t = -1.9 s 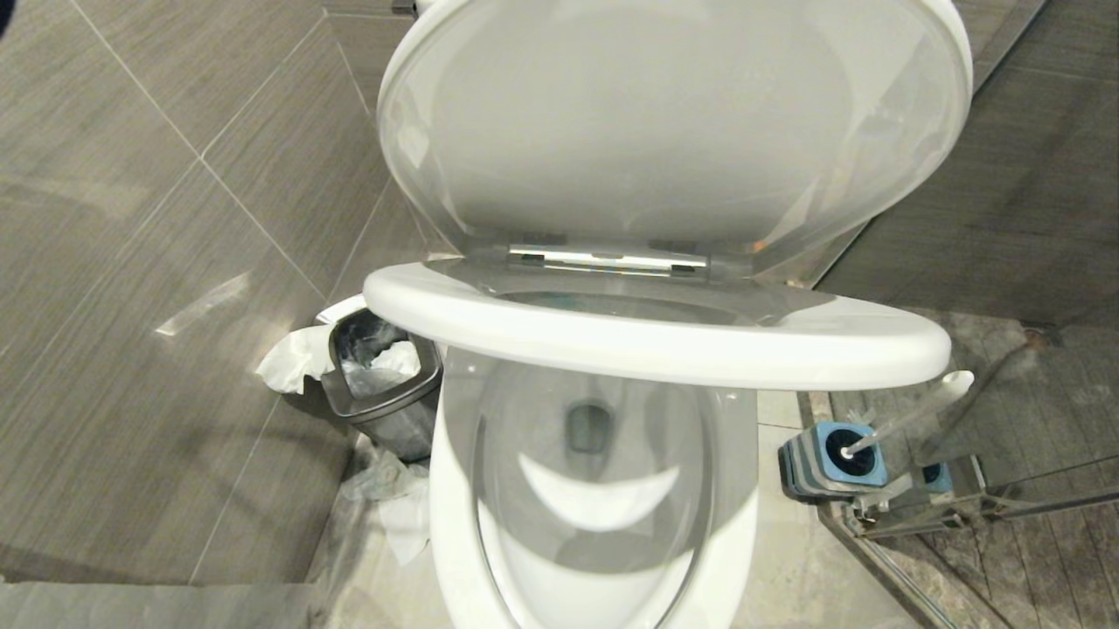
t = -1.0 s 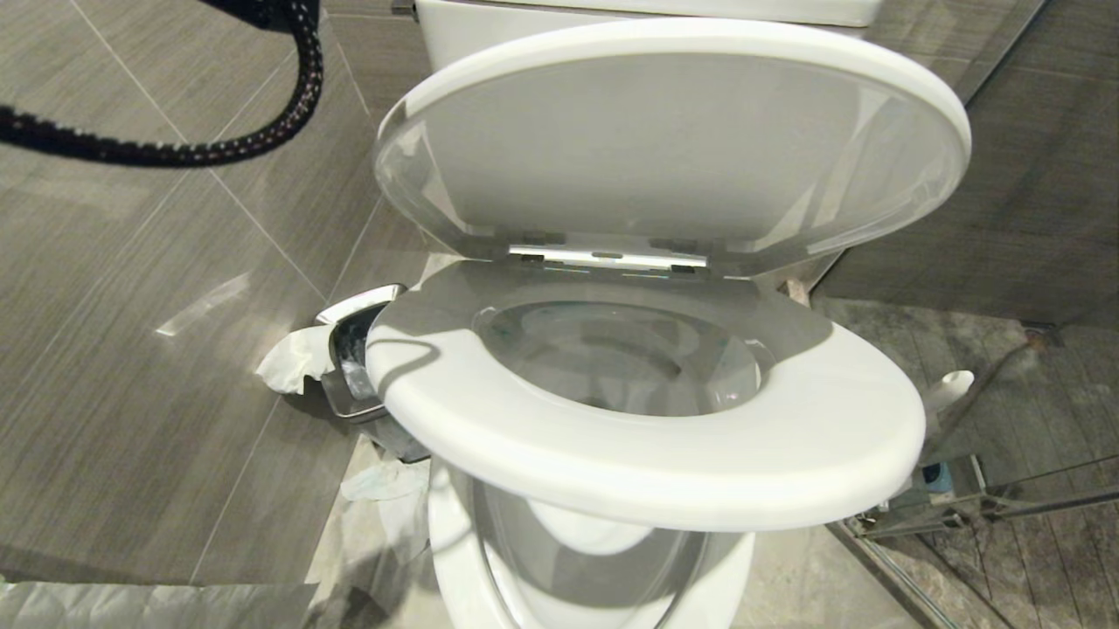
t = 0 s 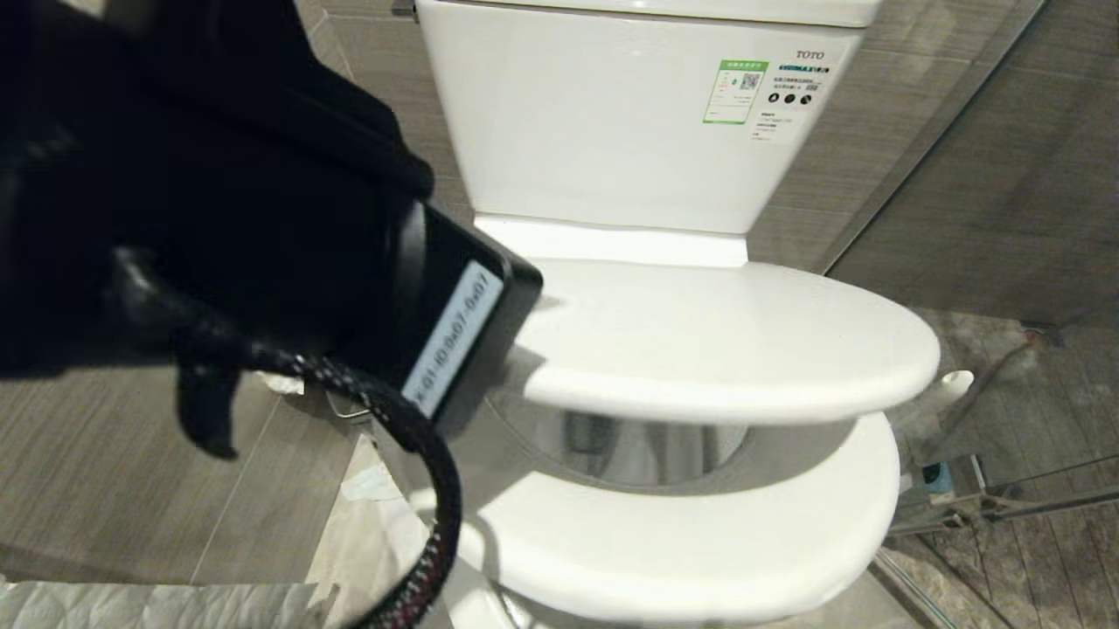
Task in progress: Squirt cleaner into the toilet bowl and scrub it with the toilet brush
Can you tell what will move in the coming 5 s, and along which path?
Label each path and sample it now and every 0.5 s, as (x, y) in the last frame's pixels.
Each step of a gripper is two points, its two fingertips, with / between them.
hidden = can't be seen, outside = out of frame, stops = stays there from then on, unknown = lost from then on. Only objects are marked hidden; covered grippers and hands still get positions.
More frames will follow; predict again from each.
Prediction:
white toilet lid: (673, 335) (654, 367) (634, 399) (615, 429) (615, 438) (614, 447) (614, 455) (614, 459) stops
white toilet seat: (636, 440) (629, 449) (621, 457) (614, 465) (612, 469) stops
left gripper: (488, 294)/(500, 316) (502, 333)/(517, 354) (516, 373)/(533, 391) (530, 413)/(549, 428) (528, 443)/(547, 459) (526, 474)/(545, 490) (528, 501)/(547, 517) (537, 513)/(556, 529) (541, 508)/(560, 523) (542, 492)/(561, 508) (539, 478)/(559, 494)

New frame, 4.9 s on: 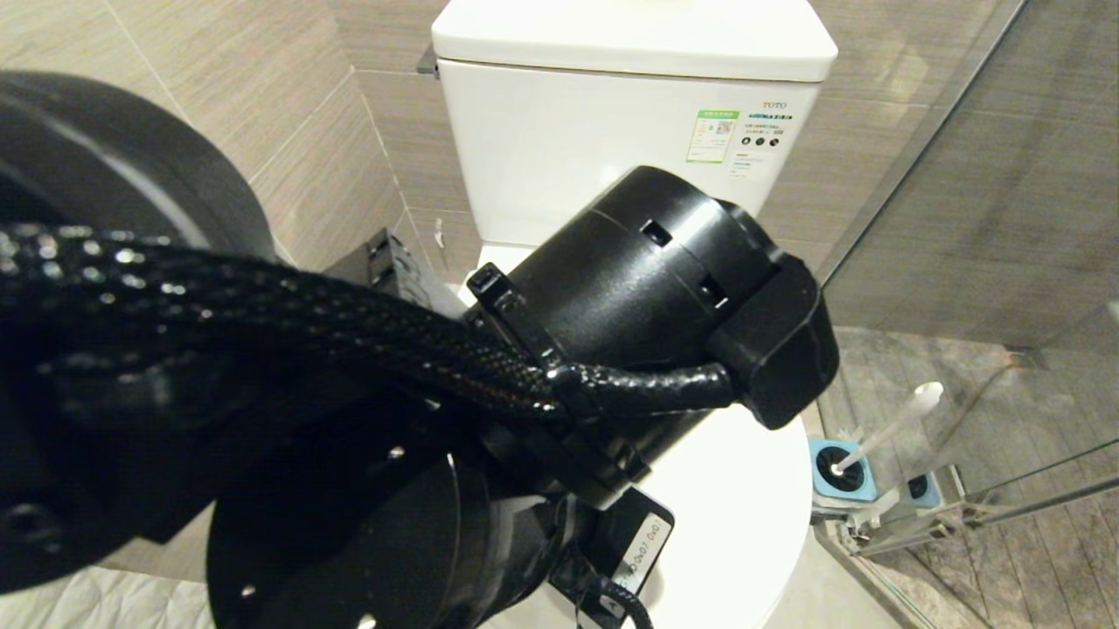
white toilet lid: (614, 465) (614, 465) (614, 465) (609, 458) (605, 455) (599, 459) (595, 466) (594, 471) (594, 474) stops
white toilet seat: (610, 475) (610, 475) (610, 475) (607, 472) (603, 471) (597, 473) (594, 482) (593, 487) stops
left gripper: (540, 482)/(559, 498) (537, 465)/(556, 480) (535, 435)/(553, 453) (531, 406)/(546, 423) (526, 391)/(540, 408) (524, 400)/(538, 418) (534, 412)/(548, 429) (544, 429)/(558, 444) (552, 457)/(566, 470) (569, 479)/(583, 490) (584, 497)/(598, 508)

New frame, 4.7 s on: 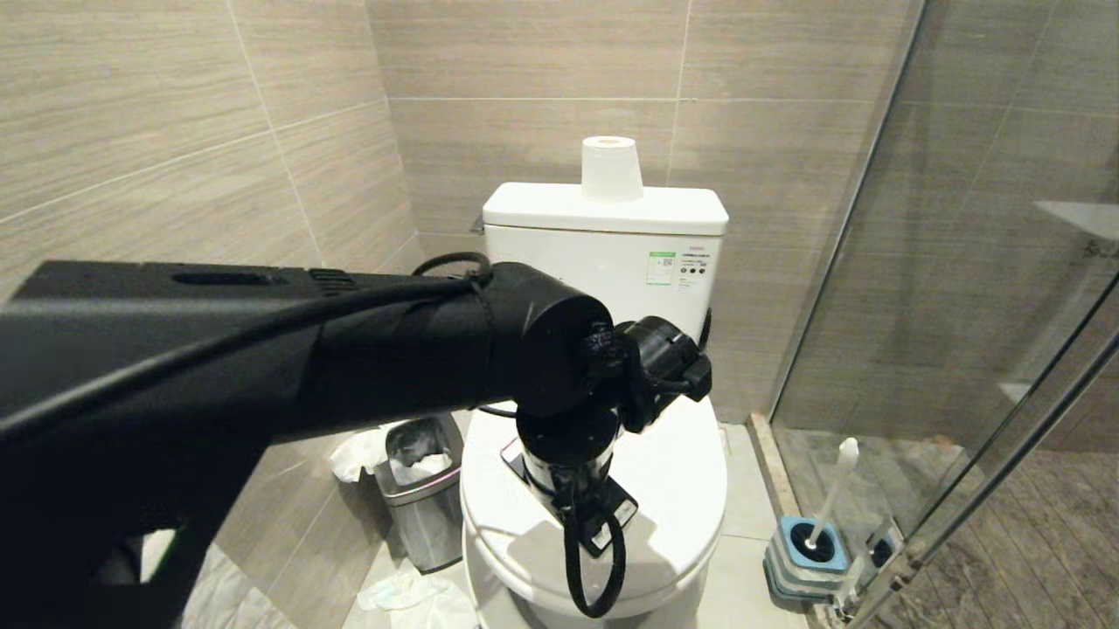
left gripper: (579, 487)/(593, 498) (588, 506)/(602, 516) (598, 524)/(612, 535) (600, 552)/(614, 562) (601, 545)/(615, 556) (540, 445)/(553, 457) (450, 329)/(462, 342) (351, 215)/(361, 229) (157, 152)/(163, 159) outside outside

